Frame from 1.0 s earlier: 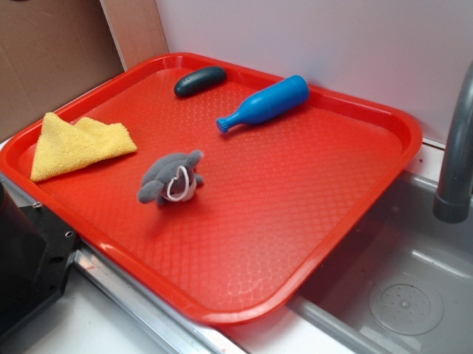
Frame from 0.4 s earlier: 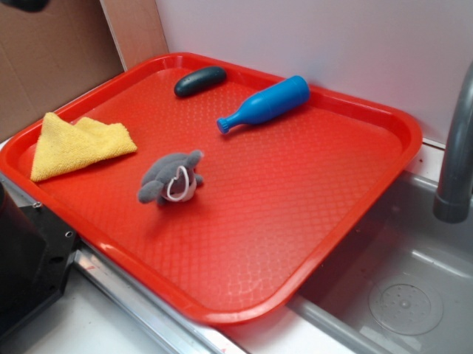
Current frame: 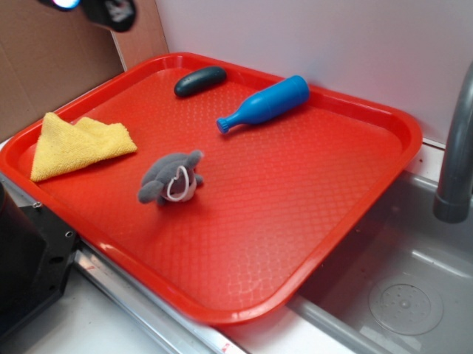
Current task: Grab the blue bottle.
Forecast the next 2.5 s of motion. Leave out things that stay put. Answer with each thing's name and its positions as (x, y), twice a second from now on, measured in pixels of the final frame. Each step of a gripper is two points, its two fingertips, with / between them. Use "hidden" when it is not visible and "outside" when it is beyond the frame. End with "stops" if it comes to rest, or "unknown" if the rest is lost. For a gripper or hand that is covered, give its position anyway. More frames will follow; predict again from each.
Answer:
blue bottle: (267, 103) (267, 103) (267, 103) (267, 103) (267, 104) (247, 86)
robot's right gripper: (79, 11)/(124, 25) (168, 47)/(215, 60) (222, 70)/(266, 86) (251, 96)/(292, 114) (259, 103)/(290, 118) (230, 73)/(267, 87)

